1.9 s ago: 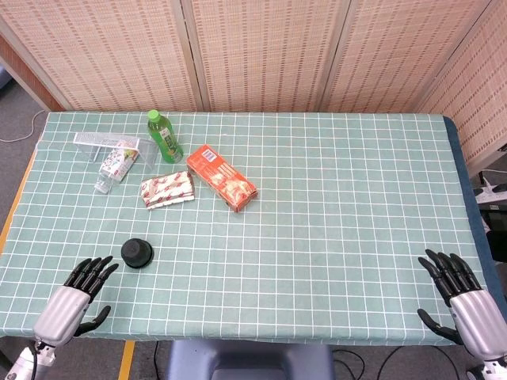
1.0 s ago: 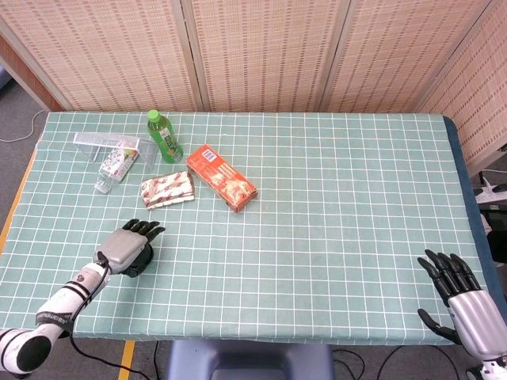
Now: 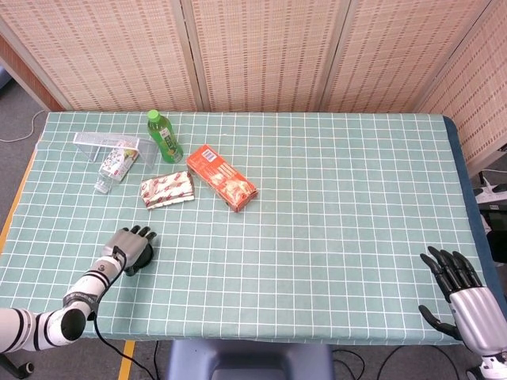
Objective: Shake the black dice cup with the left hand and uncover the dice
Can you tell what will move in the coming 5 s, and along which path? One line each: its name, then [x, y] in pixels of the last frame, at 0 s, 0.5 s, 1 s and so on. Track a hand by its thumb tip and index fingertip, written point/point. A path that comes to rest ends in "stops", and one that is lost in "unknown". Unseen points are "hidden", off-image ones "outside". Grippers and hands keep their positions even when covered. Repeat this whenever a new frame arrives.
black dice cup cover: [136, 252] [136, 252] [136, 252] [136, 252] [136, 252] [135, 252] [134, 253] [133, 253] [136, 248] [148, 235] [153, 221]
black dice cup base: [139, 254] [139, 254] [139, 254] [139, 254] [138, 254] [136, 255] [135, 255] [135, 254] [139, 250] [155, 236] [165, 221]
left robot hand: [137, 269]/[156, 234] [138, 268]/[157, 234] [138, 268]/[156, 238] [135, 268]/[152, 240] [137, 268]/[154, 240] [135, 269]/[151, 242] [134, 269]/[150, 242] [134, 269]/[149, 242] [137, 265]/[152, 237] [151, 250]/[161, 220] [159, 233]/[165, 203]

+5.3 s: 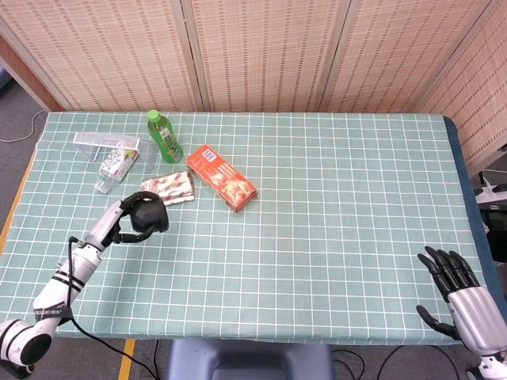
black dice cup cover: [147, 216] [124, 224] [113, 233] [153, 235] [151, 243] [152, 245] [156, 247] stops
black dice cup base: [159, 216] [144, 220] hidden [157, 237] [155, 244] [154, 247] [158, 249] stops
left robot hand: [154, 228]/[159, 198] [131, 237]/[139, 213] [123, 243]/[130, 223] [156, 251]/[165, 221] [154, 258]/[165, 229] [154, 261]/[167, 233] [157, 264]/[174, 232] [161, 264]/[181, 233] [163, 262]/[183, 231] [159, 260]/[181, 227] [155, 259]/[175, 229]

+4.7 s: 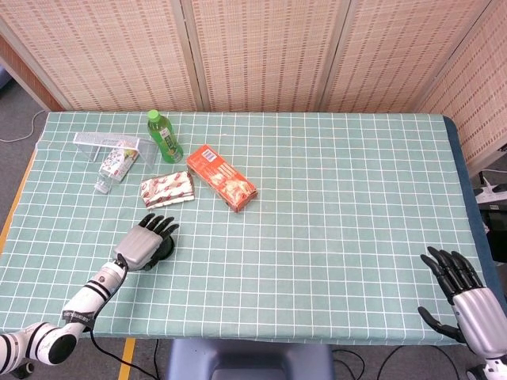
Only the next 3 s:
black dice cup cover: [158, 245] [158, 245] [159, 244] [157, 237] [140, 233] [129, 233] [129, 232]
left robot hand: [157, 260]/[179, 226] [154, 259]/[172, 231] [153, 258]/[170, 233] [150, 252]/[167, 225] [134, 247]/[148, 220] [124, 247]/[137, 216] [114, 263]/[121, 225]

